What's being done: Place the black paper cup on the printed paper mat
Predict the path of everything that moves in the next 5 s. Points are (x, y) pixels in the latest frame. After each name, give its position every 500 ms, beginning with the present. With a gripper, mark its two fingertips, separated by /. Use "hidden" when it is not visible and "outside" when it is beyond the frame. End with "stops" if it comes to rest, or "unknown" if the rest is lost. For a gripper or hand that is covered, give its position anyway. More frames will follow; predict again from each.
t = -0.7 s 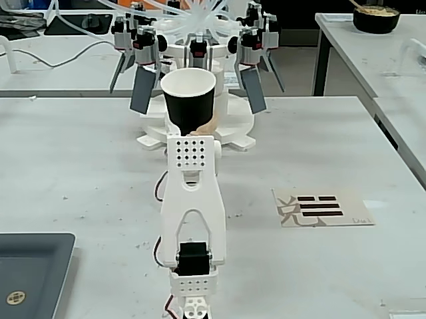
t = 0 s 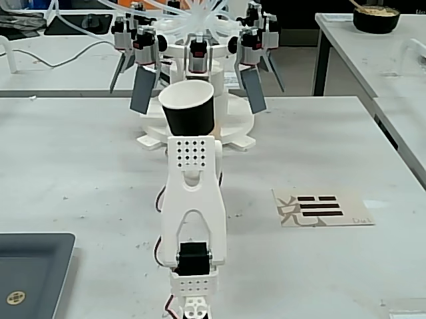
black paper cup: (189, 120) (191, 126) (193, 132) (197, 135) (209, 136) (247, 141) (285, 145) (306, 151) (322, 157) (325, 168) (324, 174)
gripper: (196, 133)/(196, 133) (196, 134)/(196, 134) (197, 145)/(195, 145) (197, 156)/(197, 156) (213, 158)/(213, 158) (251, 163)/(251, 163) (287, 159)/(287, 159) (312, 159)/(312, 159) (320, 166)/(320, 166) (323, 177)/(323, 177) (322, 183)/(322, 183)

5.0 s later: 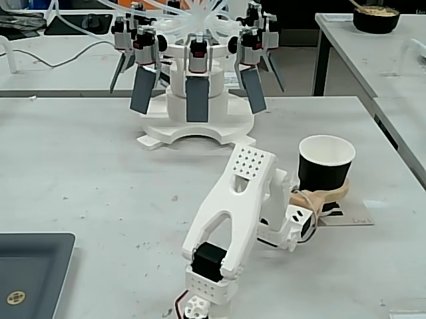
gripper: (322, 183)/(322, 183) (334, 185)/(313, 175) (336, 182)/(310, 170) (335, 186)/(303, 170) (329, 187)/(297, 171) (303, 173)/(272, 160) (250, 150)/(225, 146) (214, 138)/(206, 138) (200, 127)/(197, 127) (198, 122)/(194, 122) (198, 118)/(196, 118)

